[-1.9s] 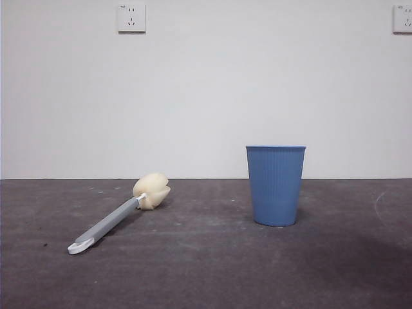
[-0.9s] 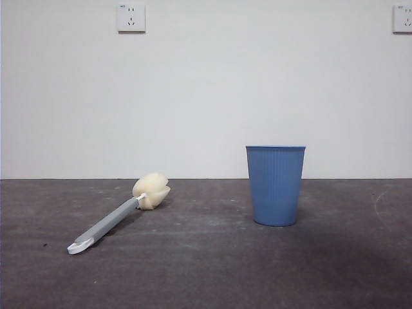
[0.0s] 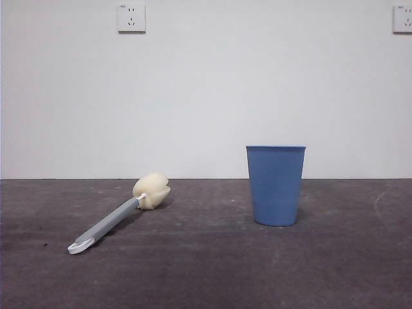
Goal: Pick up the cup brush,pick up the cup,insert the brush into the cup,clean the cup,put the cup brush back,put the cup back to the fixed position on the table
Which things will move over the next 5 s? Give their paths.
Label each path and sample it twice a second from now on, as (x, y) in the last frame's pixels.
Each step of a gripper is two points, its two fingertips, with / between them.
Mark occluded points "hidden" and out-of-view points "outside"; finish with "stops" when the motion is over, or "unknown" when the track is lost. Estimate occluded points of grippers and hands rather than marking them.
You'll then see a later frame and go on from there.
sponge cup brush with grey handle: (124, 211) (124, 211) (124, 211) (124, 211) (124, 211) (124, 211) (124, 211) (124, 211) (126, 210) (129, 206) (130, 163)
left gripper: outside outside outside (55, 108)/(108, 87) (66, 196)/(127, 194) (66, 225)/(132, 230) (75, 233)/(134, 237) (84, 234)/(122, 240) (88, 234)/(110, 241) (90, 228)/(107, 235) (86, 184)/(103, 190)

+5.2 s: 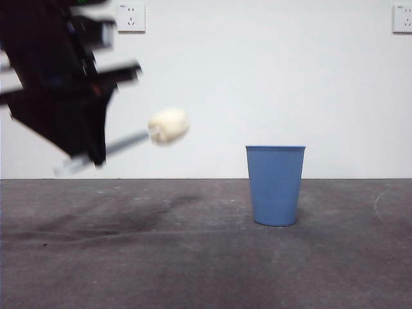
sponge cup brush with grey handle: (130, 140) (89, 66) (87, 59) (84, 60) (82, 61) (82, 61) (93, 75) (109, 95) (139, 104) (178, 137) (214, 138)
blue ribbed plastic cup: (276, 184) (276, 184) (276, 184) (276, 184) (274, 184) (277, 180) (304, 159) (341, 131) (326, 117) (304, 123) (285, 140)
left gripper: (84, 159)/(100, 165) (8, 83)/(18, 87) (0, 69)/(2, 71) (0, 69)/(0, 71) (0, 69)/(0, 71) (0, 69)/(0, 71) (0, 84)/(1, 87) (0, 106)/(2, 110) (28, 119)/(33, 123) (61, 156)/(64, 160) (124, 147)/(128, 151)
right gripper: outside (318, 108)/(368, 145) (278, 189)/(329, 205) (256, 195)/(304, 205) (245, 189)/(290, 198) (248, 192)/(286, 200) (289, 184)/(318, 183) (345, 169)/(364, 156) (348, 157)/(343, 138) (333, 164)/(320, 141) (320, 178)/(302, 154)

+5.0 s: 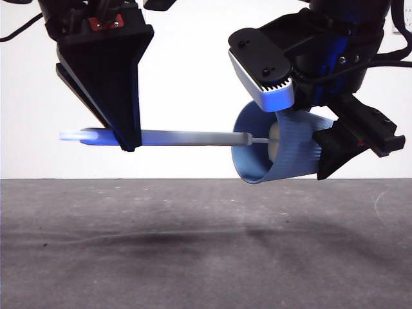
sponge cup brush with grey handle: (216, 138) (149, 135) (177, 133) (172, 150) (114, 118) (104, 96) (137, 139) (151, 189) (149, 203) stops
blue ribbed plastic cup: (285, 141) (282, 138) (279, 138) (274, 137) (275, 136) (277, 81) (292, 17) (304, 4) (304, 5) (289, 4) (266, 48)
left gripper: (127, 146)/(131, 151) (23, 136)/(26, 141) (70, 131)/(73, 135) (61, 164)/(63, 169) (0, 111)/(0, 115) (35, 104)/(43, 108) (93, 161)/(109, 167) (116, 214)/(133, 219) (116, 227)/(133, 232) (101, 220)/(139, 219) outside
right gripper: (320, 178)/(301, 154) (312, 178)/(295, 153) (312, 179)/(294, 153) (307, 181)/(289, 153) (303, 177)/(291, 153) (272, 113)/(303, 102) (257, 28)/(322, 33) (267, 8)/(334, 18) (266, 9)/(334, 19) (252, 7)/(317, 20) (235, 57)/(290, 66)

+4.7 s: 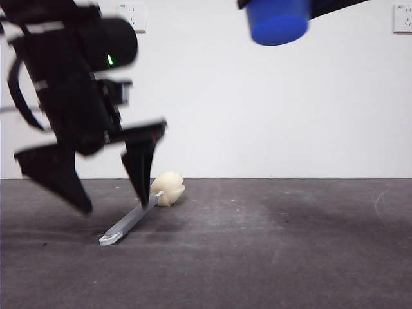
blue ribbed plastic cup: (276, 2) (258, 89) (248, 156) (250, 175) (250, 177) (254, 182) stops
right gripper: (239, 6)/(303, 19) (231, 103)/(280, 108) (227, 177)/(267, 175) (228, 198)/(270, 195) (228, 205)/(271, 201) (238, 218)/(283, 215) (280, 134)/(327, 149) outside outside outside outside

